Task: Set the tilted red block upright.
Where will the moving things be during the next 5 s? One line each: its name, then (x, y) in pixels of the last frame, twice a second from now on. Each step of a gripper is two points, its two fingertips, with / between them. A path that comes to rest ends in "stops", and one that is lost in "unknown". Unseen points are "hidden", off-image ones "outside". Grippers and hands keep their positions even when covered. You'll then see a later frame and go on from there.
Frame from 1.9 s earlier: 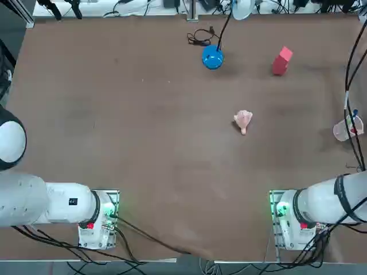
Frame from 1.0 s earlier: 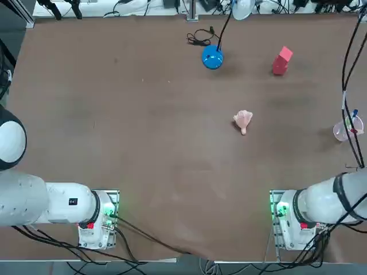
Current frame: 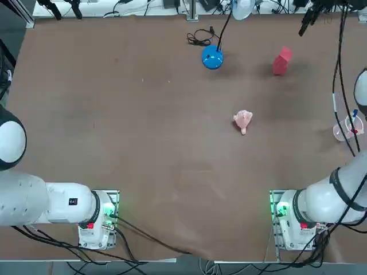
red block: (284, 56) (284, 56) (284, 56) (284, 56) (284, 56) (284, 56) (285, 56) (285, 56) (287, 55) (291, 53) (291, 52)
right gripper: (300, 36)/(312, 25) (293, 43)/(302, 32) (286, 50)/(293, 39) (282, 55)/(287, 44) (281, 57)/(286, 47) (281, 59)/(286, 48) (281, 61)/(285, 50) (281, 62)/(285, 51) (282, 62)/(286, 51) (287, 57)/(293, 47) (285, 54)/(295, 47)

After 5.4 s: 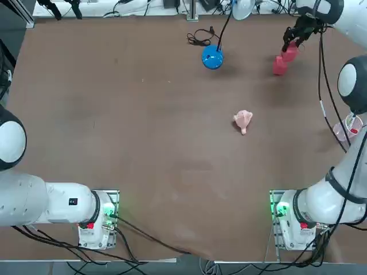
red block: (290, 52) (288, 52) (285, 54) stops
right gripper: (284, 52)/(298, 46) (282, 52)/(296, 48) (279, 53)/(293, 50) (279, 54)/(293, 51) (279, 54)/(292, 52) (279, 55)/(292, 53) (279, 56)/(292, 53) (279, 56)/(292, 54) (278, 56)/(292, 54) (278, 55)/(292, 55) (278, 50)/(292, 51)

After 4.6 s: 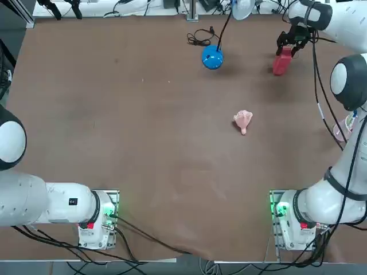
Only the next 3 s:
right gripper: (278, 55)/(292, 56) (279, 48)/(292, 50) (282, 38)/(297, 40) (292, 13)/(308, 14) outside outside outside

